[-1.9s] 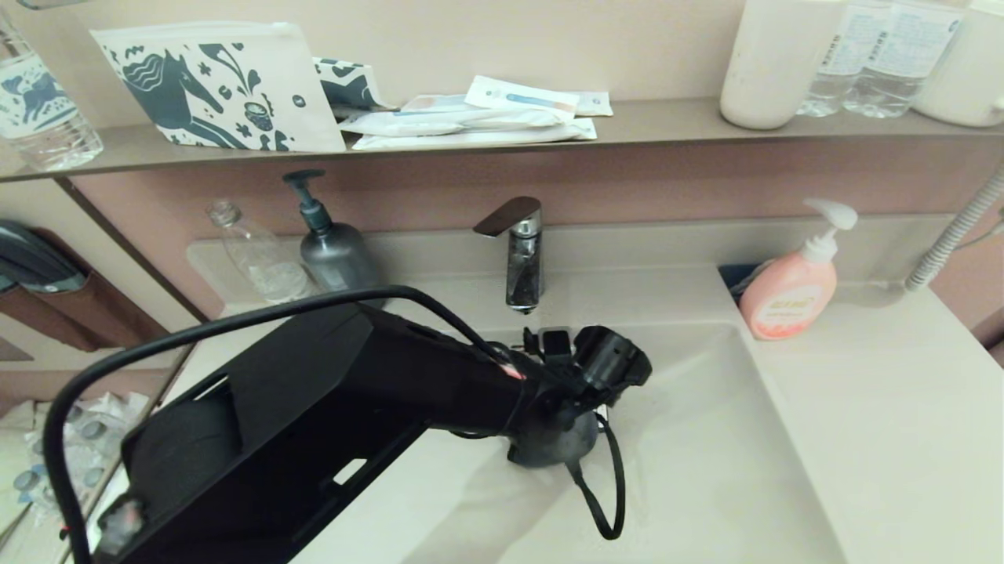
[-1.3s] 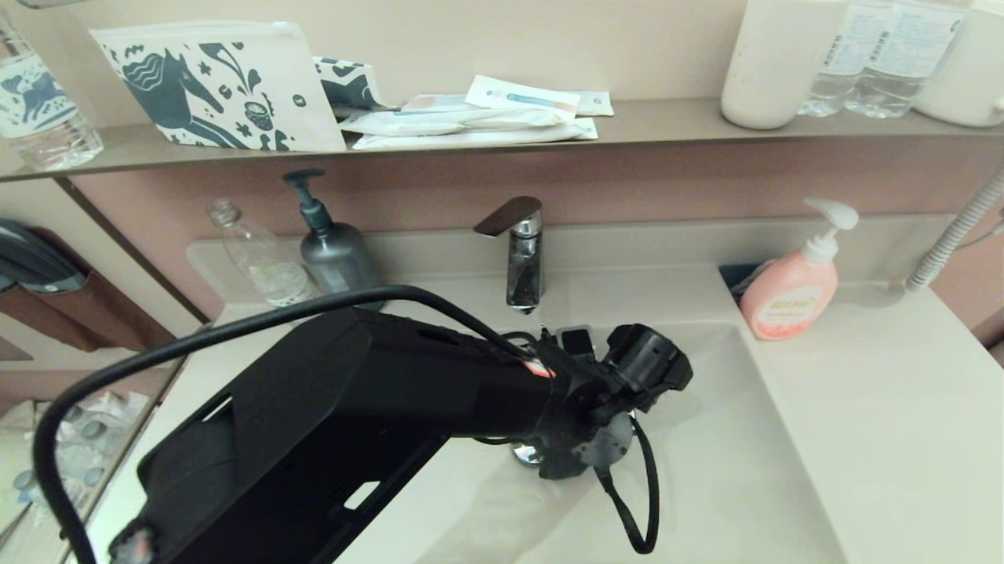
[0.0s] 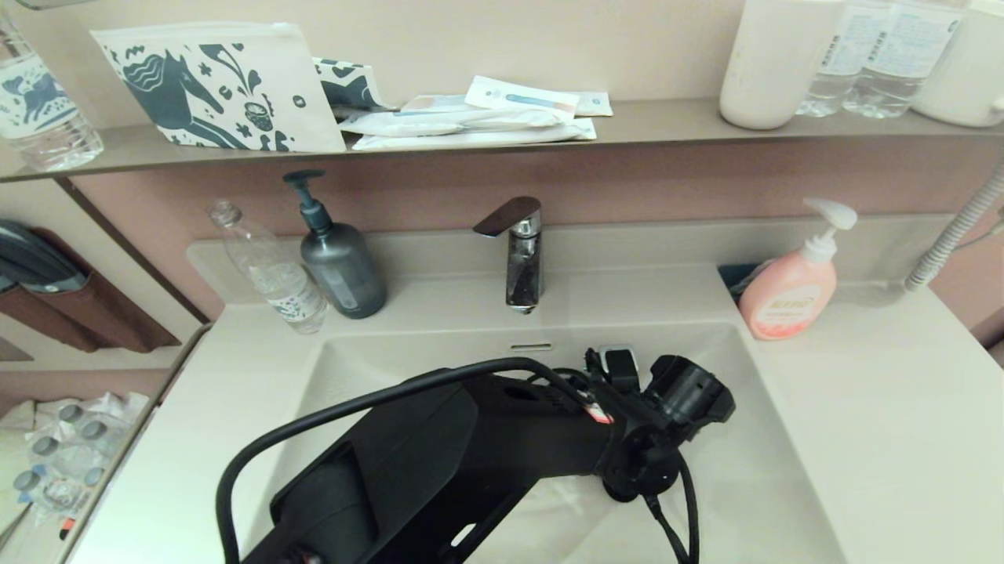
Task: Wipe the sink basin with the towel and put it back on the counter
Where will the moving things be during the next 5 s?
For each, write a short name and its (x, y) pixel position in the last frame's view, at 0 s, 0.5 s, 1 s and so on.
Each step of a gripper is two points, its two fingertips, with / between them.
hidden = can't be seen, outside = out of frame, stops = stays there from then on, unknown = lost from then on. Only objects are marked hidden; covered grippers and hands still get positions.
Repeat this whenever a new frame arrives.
dark grey and green towel: (624, 457) (597, 443) (557, 429) (503, 421) (461, 422) (441, 425) (423, 449) (422, 458) (428, 462) (421, 465) (320, 446)
robot's left gripper: (613, 418)/(616, 418) (582, 409)/(584, 409) (534, 408)/(536, 408) (487, 433)/(489, 433) (436, 447)/(438, 447) (413, 450)/(416, 450) (395, 478)/(397, 479) (405, 466)/(407, 466) (418, 442)/(421, 442) (378, 449)/(381, 449) (240, 429)/(244, 430)

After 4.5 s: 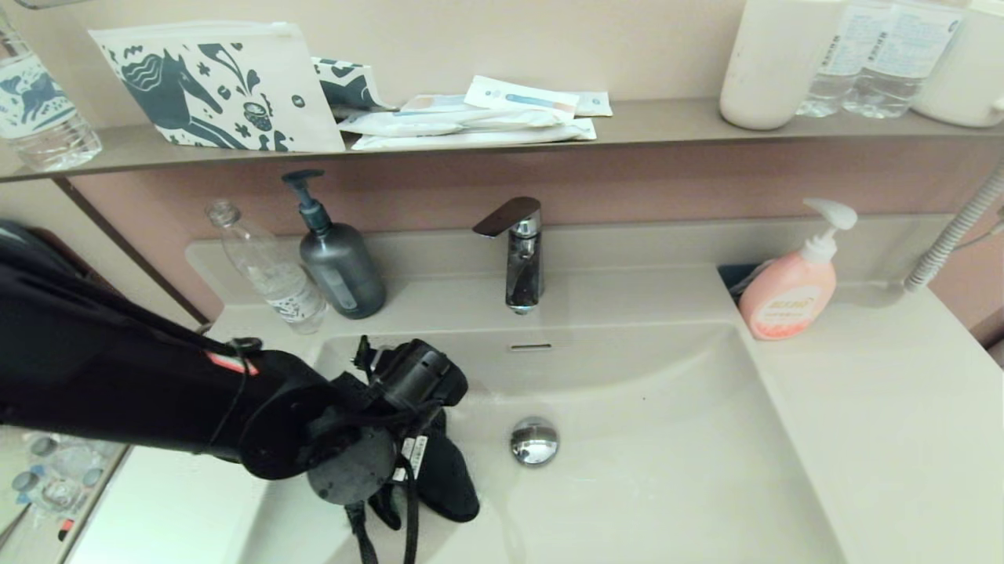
dark grey and green towel: (420, 465) (313, 445) (193, 417) (114, 411) (79, 425) (113, 459) (162, 476) (205, 483) (222, 473) (237, 457) (252, 428)
robot's left gripper: (371, 449)/(374, 449) (228, 426)/(231, 427) (49, 397)/(54, 399) outside outside outside (86, 478)/(90, 478) (181, 449)/(183, 449) (206, 440)/(208, 440) (240, 423)/(242, 423) (254, 395)/(256, 395)

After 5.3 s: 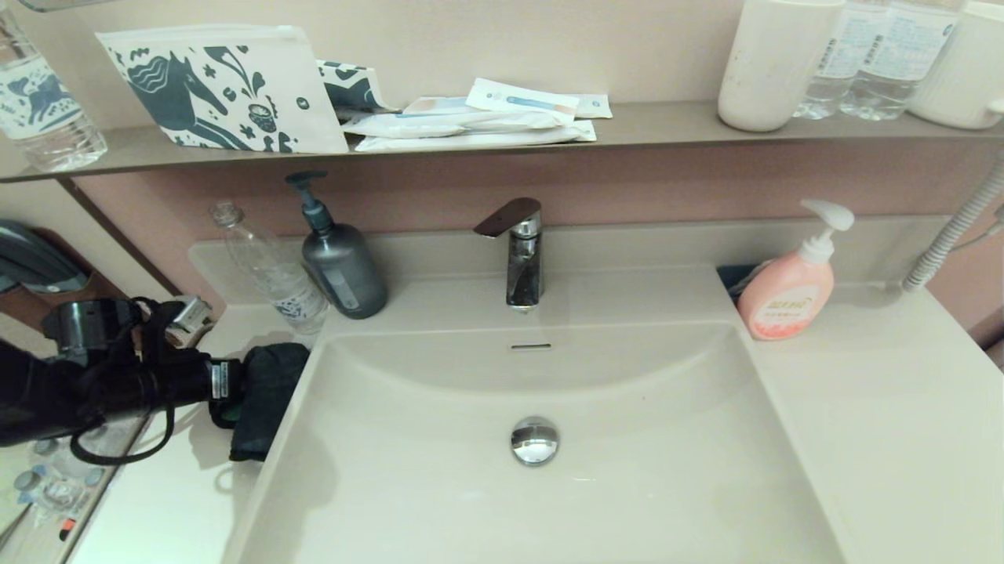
dark grey and green towel: (264, 398) (272, 373) (271, 371) (268, 370) (255, 394) (231, 437) (214, 475) (221, 488) (233, 474) (240, 449) (253, 419)
robot's left gripper: (260, 372)/(262, 372) (270, 351)/(271, 351) (280, 332)/(281, 332) (264, 340)/(266, 340) (241, 380)/(243, 380) (208, 431)/(210, 431) (181, 482)/(184, 482) (228, 471)/(230, 471) (248, 445)/(250, 445) (257, 410)/(259, 410) (275, 369)/(277, 368)

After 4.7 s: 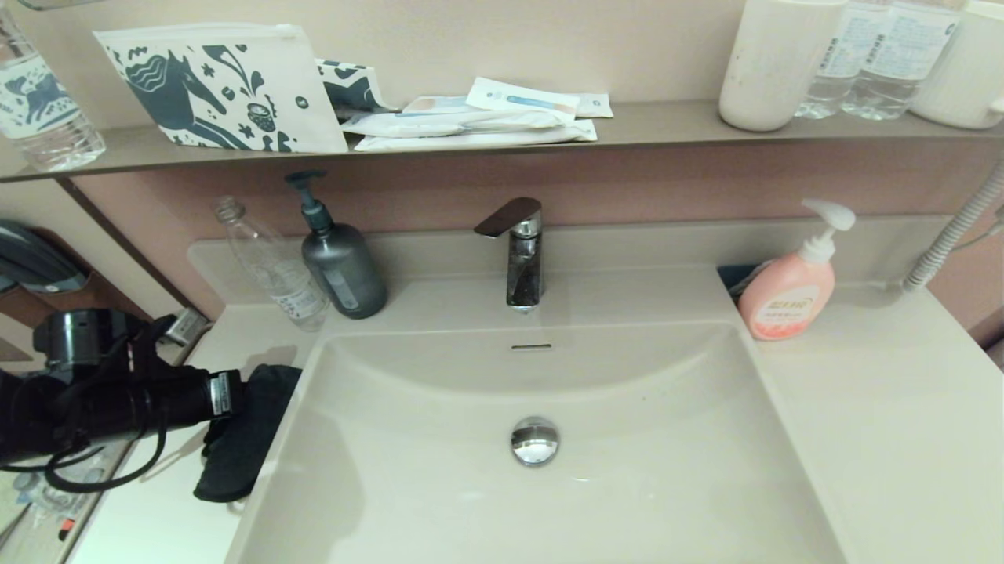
dark grey and green towel: (248, 431) (258, 408) (255, 421) (238, 457) (217, 494) (198, 507) (197, 488) (199, 438) (207, 403) (221, 403) (224, 403)
robot's left gripper: (267, 391)/(269, 391) (286, 363)/(288, 363) (284, 399)/(286, 398) (272, 437)/(274, 436) (224, 475)/(226, 475) (178, 487)/(181, 487) (178, 453)/(180, 453) (178, 385)/(181, 385) (174, 345)/(186, 347) (144, 339)/(198, 350) (112, 370)/(178, 382)

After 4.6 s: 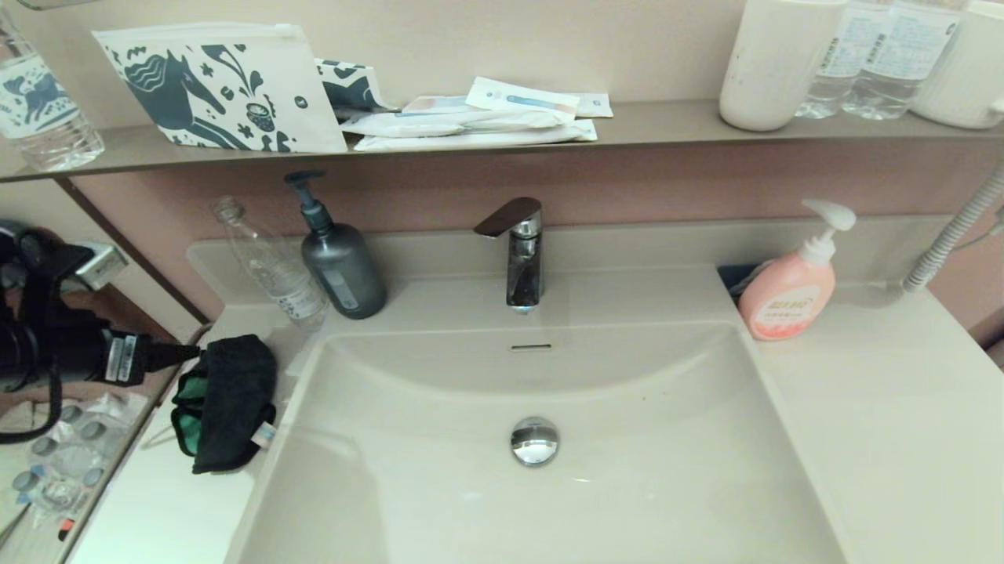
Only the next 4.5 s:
robot's left gripper: (138, 345)/(197, 357) (114, 378)/(170, 388) (139, 404)/(141, 404) (141, 416)/(143, 416) outside outside outside outside stops

